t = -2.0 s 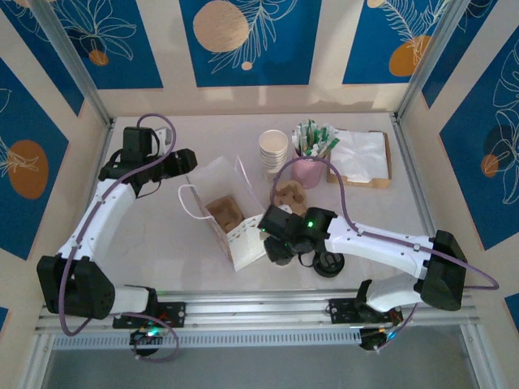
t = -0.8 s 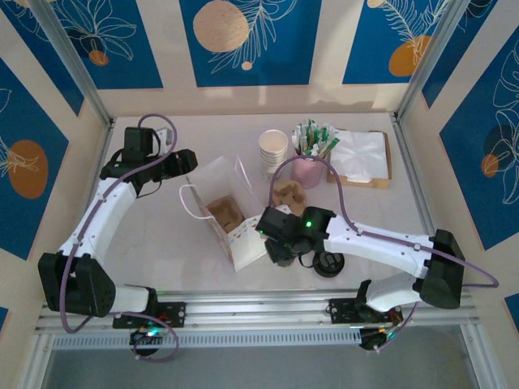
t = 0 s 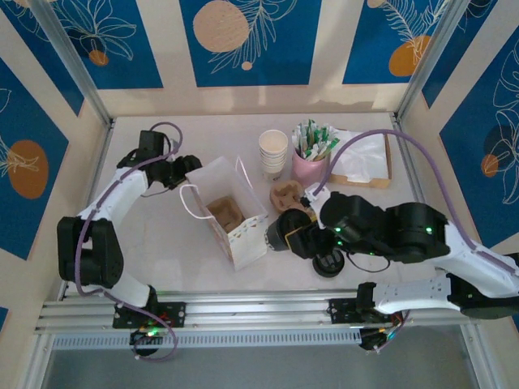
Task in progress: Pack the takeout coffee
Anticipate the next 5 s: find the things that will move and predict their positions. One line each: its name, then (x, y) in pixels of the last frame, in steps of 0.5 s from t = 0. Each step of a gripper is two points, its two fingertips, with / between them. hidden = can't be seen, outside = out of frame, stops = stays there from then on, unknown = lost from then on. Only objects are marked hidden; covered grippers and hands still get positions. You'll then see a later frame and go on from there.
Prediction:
patterned paper bag: (228, 213) (231, 219) (237, 232) stops
coffee cup with black lid: (288, 230) (269, 203) (227, 185) (227, 203) (230, 213) (231, 220) (231, 225) stops
brown pulp cup carrier: (230, 222) (233, 226) (238, 235) stops
robot's left gripper: (187, 178)/(201, 169) (200, 206)/(214, 197) (199, 219)/(213, 210) (194, 218)/(209, 209) (192, 219)/(207, 211) (192, 219)/(207, 211) (192, 217)/(207, 209) (192, 217)/(207, 209) (192, 221)/(207, 213) stops
robot's right gripper: (291, 236)/(309, 223) (277, 214)/(294, 196) (230, 194)/(248, 176) (227, 209)/(242, 191) (231, 214)/(244, 197) (231, 222)/(243, 205) (231, 229)/(242, 213) (231, 232)/(242, 216) (228, 230)/(239, 215) (225, 230)/(237, 215) (224, 230)/(235, 215)

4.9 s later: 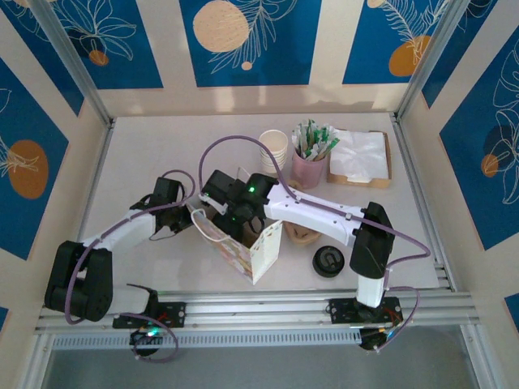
robot's left gripper: (191, 222)/(207, 214) (191, 222)/(207, 214) (189, 222)/(204, 214) (178, 221)/(195, 213) (163, 214)/(181, 206) (161, 211)/(180, 203) stops

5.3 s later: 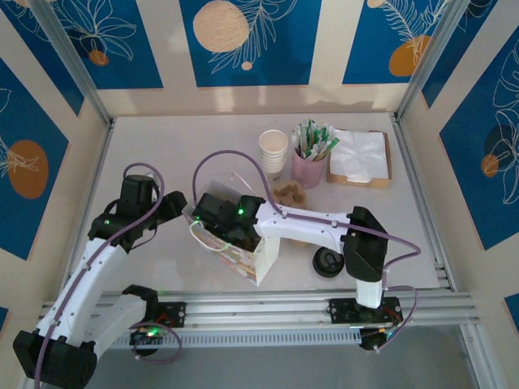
robot's right gripper: (217, 237)/(229, 223) (216, 237)/(228, 224) (215, 237)/(227, 224) (214, 236)/(229, 221) (210, 233)/(229, 215) (205, 221)/(230, 199) (208, 208)/(229, 190) (247, 197)/(265, 180) (303, 152)/(324, 146) (308, 153)/(329, 147) (302, 148)/(320, 143)

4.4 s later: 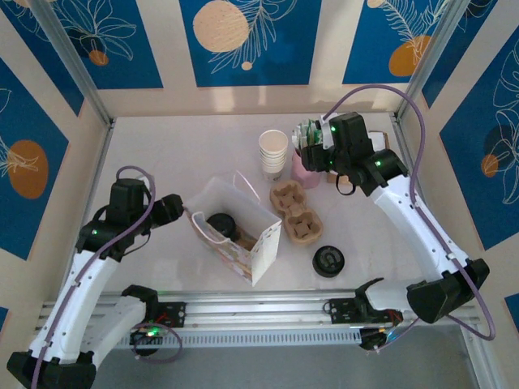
brown wrapped straw: hidden hidden hidden hidden hidden hidden (288, 176) (250, 206) (232, 207) (236, 201) (246, 203)
robot's right gripper: (307, 154)/(328, 149) (304, 150)/(322, 144) (298, 144)/(312, 138) (299, 146)/(303, 144) (300, 136)/(301, 135) (321, 133)/(322, 133) (295, 166)/(295, 165) (257, 205)/(257, 204) (238, 210)/(239, 209) (241, 186)/(241, 185) (252, 185)/(253, 184)

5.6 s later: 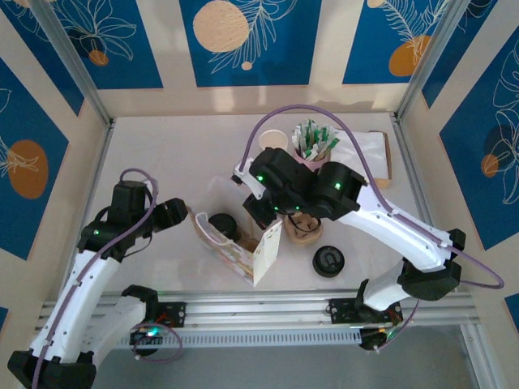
white paper napkin: (358, 156) (358, 156) (358, 156) (358, 156) (358, 156) (358, 156) (358, 156) (358, 156) (358, 155) (359, 151) (362, 124)
robot's right gripper: (248, 205)/(249, 204) (246, 215)/(252, 208) (283, 160)/(293, 153) (353, 122)/(368, 126) (357, 140)/(370, 146) (349, 155)/(362, 160) (352, 157)/(361, 160) (352, 157)/(360, 160) (354, 159)/(356, 160) (357, 152)/(357, 152) (370, 131)/(371, 131)

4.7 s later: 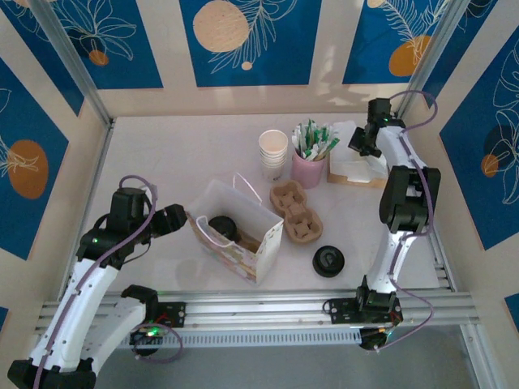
white paper napkin: (359, 148) (364, 109) (286, 141) (208, 174) (212, 194) (218, 207) (221, 211) (223, 213) (227, 215) (233, 218) (237, 221)
robot's left gripper: (163, 220)/(183, 213) (162, 221)/(182, 214) (164, 219)/(183, 212) (165, 219)/(184, 211) (165, 219)/(184, 211) (165, 219)/(184, 211) (166, 219)/(185, 211) (166, 220)/(185, 212) (166, 220)/(185, 212) (166, 220)/(185, 212) (158, 211)/(180, 203)
robot's right gripper: (360, 148)/(361, 148) (364, 115)/(365, 115) (280, 129)/(281, 129) (229, 182)/(229, 182) (227, 201)/(227, 201) (234, 215)/(235, 215) (234, 224)/(234, 223) (237, 226)/(237, 226) (233, 229)/(240, 223) (234, 218)/(243, 209) (265, 194)/(276, 185)

